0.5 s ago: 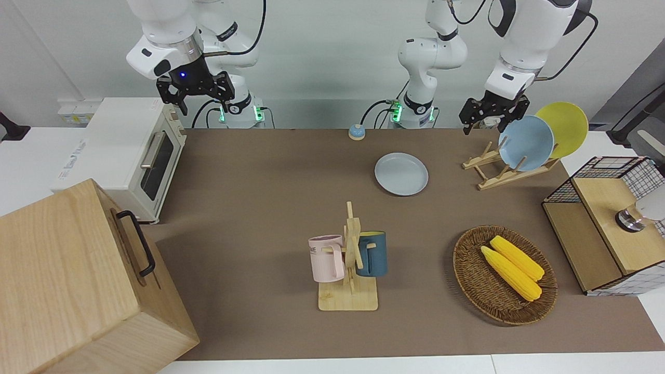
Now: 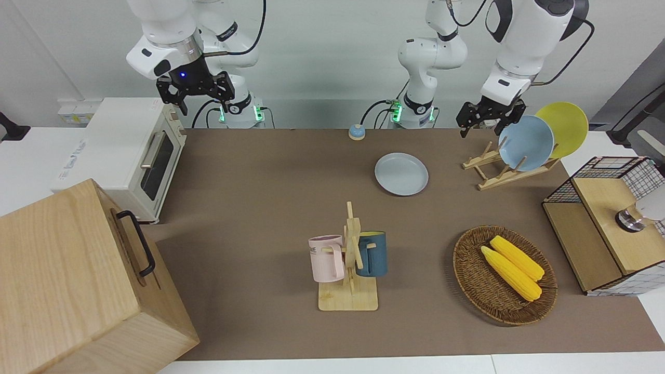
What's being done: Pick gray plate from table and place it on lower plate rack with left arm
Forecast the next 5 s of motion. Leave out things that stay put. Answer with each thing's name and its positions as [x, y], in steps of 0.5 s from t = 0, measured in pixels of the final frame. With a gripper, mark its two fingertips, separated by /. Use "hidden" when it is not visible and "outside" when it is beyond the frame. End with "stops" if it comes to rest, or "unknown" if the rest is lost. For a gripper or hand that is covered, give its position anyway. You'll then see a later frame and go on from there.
gray plate: [401, 173] [401, 173] [401, 173] [401, 174] [402, 174] [420, 172] [471, 149] [496, 147] [497, 150] [496, 154] [495, 157]
robot's left gripper: [464, 135]/[495, 133] [453, 152]/[482, 150] [425, 171]/[449, 169] [418, 175]/[436, 172] [425, 174]/[427, 173] [446, 164]/[447, 164] [495, 135]/[496, 135] [524, 128]/[525, 128] [524, 136]/[525, 136] [507, 145]/[520, 139] [463, 156]/[491, 143]

